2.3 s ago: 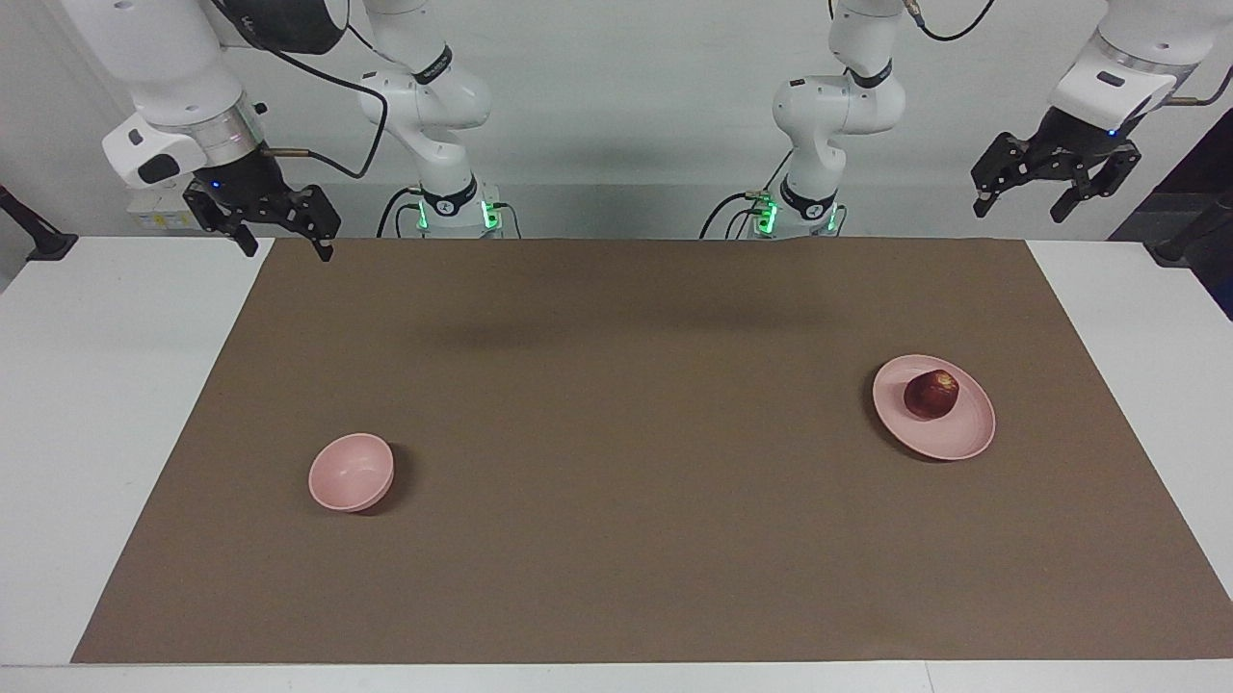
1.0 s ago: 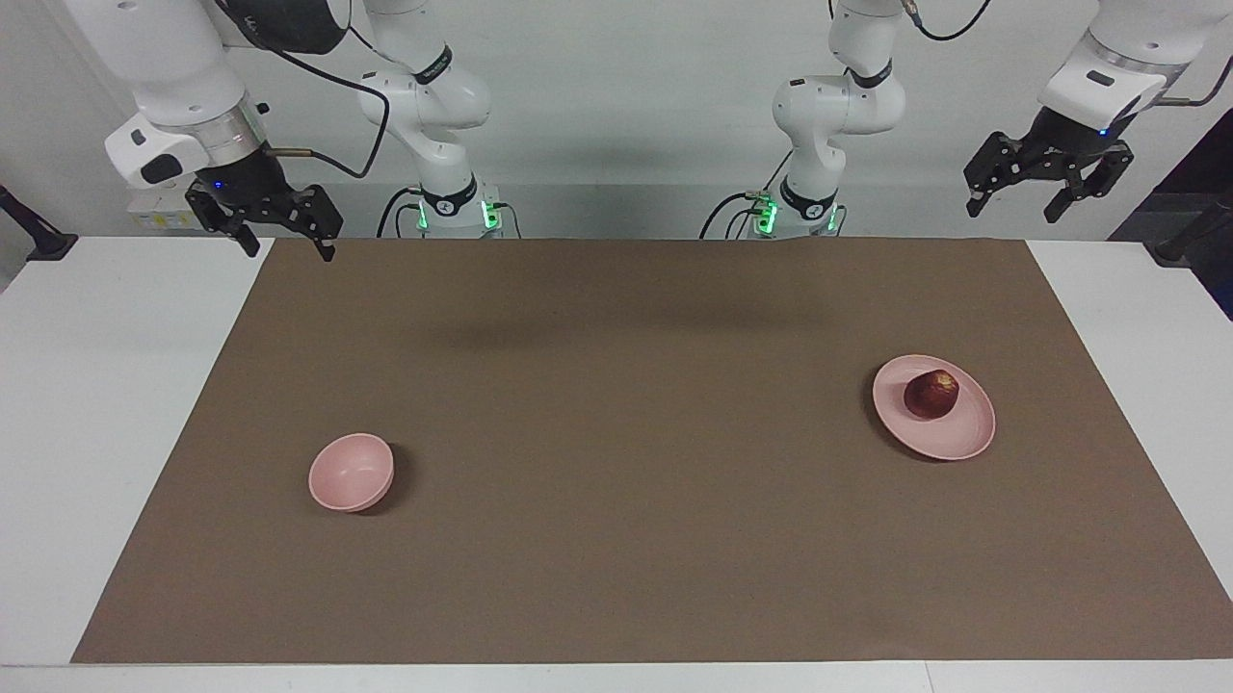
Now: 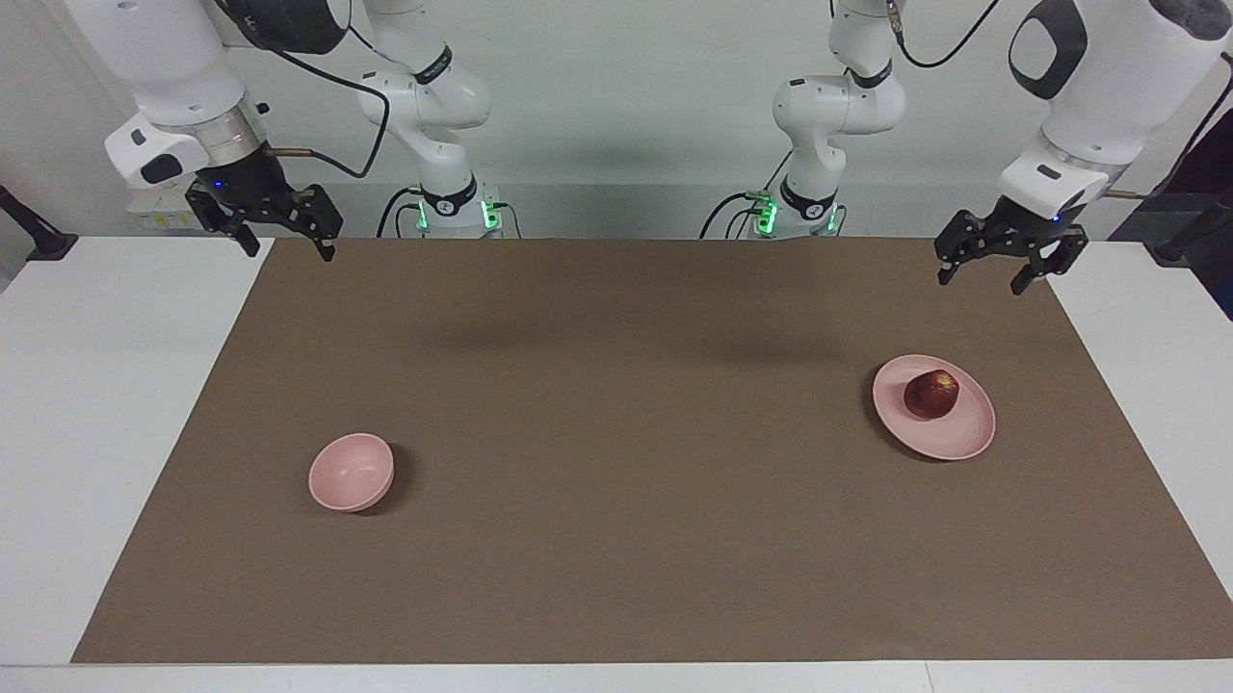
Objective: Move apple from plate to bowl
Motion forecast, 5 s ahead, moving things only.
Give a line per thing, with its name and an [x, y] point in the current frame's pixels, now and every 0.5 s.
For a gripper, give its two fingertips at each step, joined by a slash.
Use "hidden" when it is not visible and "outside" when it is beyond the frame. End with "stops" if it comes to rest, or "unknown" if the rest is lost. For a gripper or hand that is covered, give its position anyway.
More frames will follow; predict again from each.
red apple: [931, 395] [931, 395] [931, 395] [931, 395] [933, 395] [938, 392] [904, 383] [836, 378] [781, 372] [733, 364] [706, 356]
robot's left gripper: [946, 281]/[1014, 289] [953, 346]/[1016, 354] [924, 384]/[981, 391] [916, 391]/[968, 397] [916, 396]/[957, 401] [920, 396]/[961, 400] [893, 379]/[931, 386] [825, 375]/[854, 386] [771, 368]/[794, 382] [725, 357]/[747, 374] [695, 350]/[718, 367]
robot's right gripper: [257, 251]/[327, 255] [257, 251]/[327, 255] [257, 251]/[327, 255] [274, 250]/[342, 252] [317, 239]/[374, 249] [377, 246]/[422, 262] [453, 263]/[486, 288] [530, 285]/[550, 319] [599, 309]/[613, 349] [654, 342]/[661, 386] [675, 342]/[684, 386]

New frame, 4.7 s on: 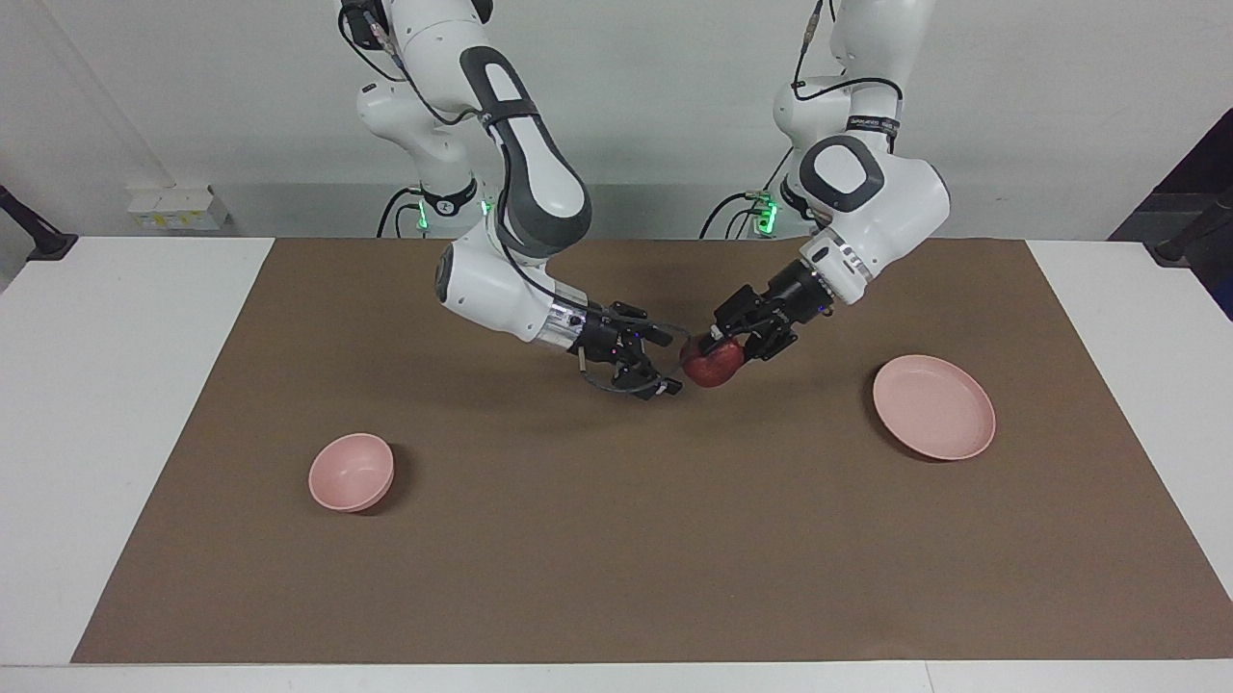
red apple: [713, 360] [699, 352] [701, 348] [701, 349] [676, 364] [613, 391] [531, 421] [434, 437] [345, 453] [349, 466] [351, 475]
robot's left gripper: [703, 352]/[726, 369] [687, 347]/[710, 363] [686, 348]/[709, 363] [685, 347]/[710, 363] [682, 327]/[710, 349] [722, 335]/[759, 355] [818, 345]/[870, 358] [927, 293]/[994, 302] [956, 230]/[1026, 239] stops
robot's right gripper: [670, 343]/[679, 387] [692, 336]/[700, 379] [705, 339]/[713, 373] [705, 339]/[714, 373] [684, 354]/[695, 385] [615, 387]/[634, 413] [525, 418]/[557, 436] [413, 448]/[459, 453] [324, 461]/[376, 458] [328, 472]/[378, 468] [324, 473]/[384, 469]

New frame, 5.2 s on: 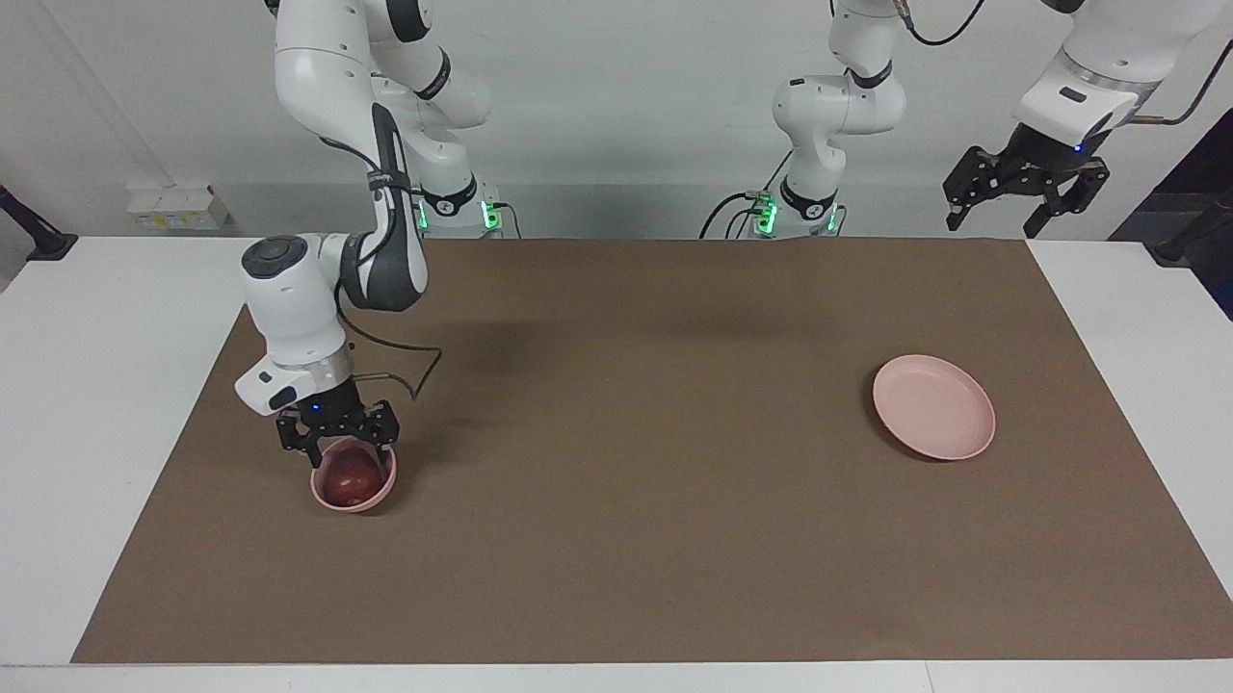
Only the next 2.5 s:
robot's right gripper: [320, 463]/[381, 458] [295, 396]/[361, 391] [283, 292]/[350, 293] [270, 236]/[336, 238] [260, 254]/[329, 256] [262, 255]/[331, 257]

